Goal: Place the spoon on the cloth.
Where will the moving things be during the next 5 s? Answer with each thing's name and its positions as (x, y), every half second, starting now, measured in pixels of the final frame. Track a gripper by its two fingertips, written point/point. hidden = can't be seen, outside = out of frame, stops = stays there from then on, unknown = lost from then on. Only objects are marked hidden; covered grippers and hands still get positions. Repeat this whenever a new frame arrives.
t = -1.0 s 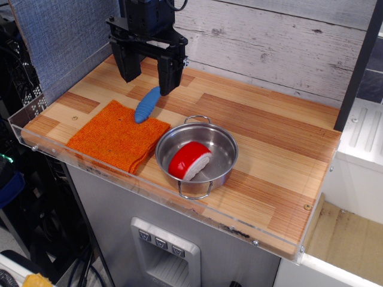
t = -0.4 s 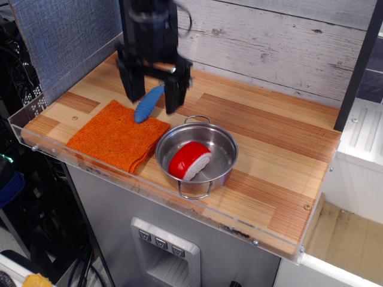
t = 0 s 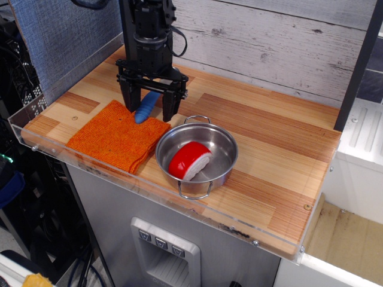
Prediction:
spoon with blue handle: (157, 95) (157, 94) (157, 94) (157, 94) (157, 88) (152, 90) (145, 94) (139, 107) (133, 120) (132, 123) (127, 127)
black robot gripper: (133, 111)/(168, 120) (133, 110)/(167, 119) (133, 109)/(163, 117) (138, 108)/(159, 115) (138, 103)/(158, 108) (130, 106)/(150, 113) (120, 109)/(141, 118) (115, 120)/(135, 130) (109, 132)/(129, 142) (107, 135)/(126, 145) (103, 139)/(121, 150)

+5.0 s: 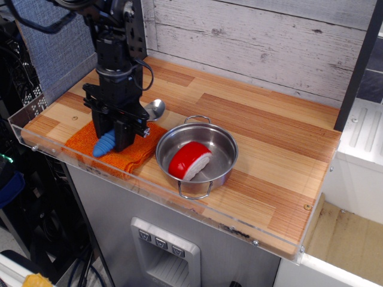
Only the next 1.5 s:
black robot gripper: (103, 139)/(121, 150) (96, 142)/(116, 153) (92, 141)/(122, 155) (83, 89)/(117, 102)

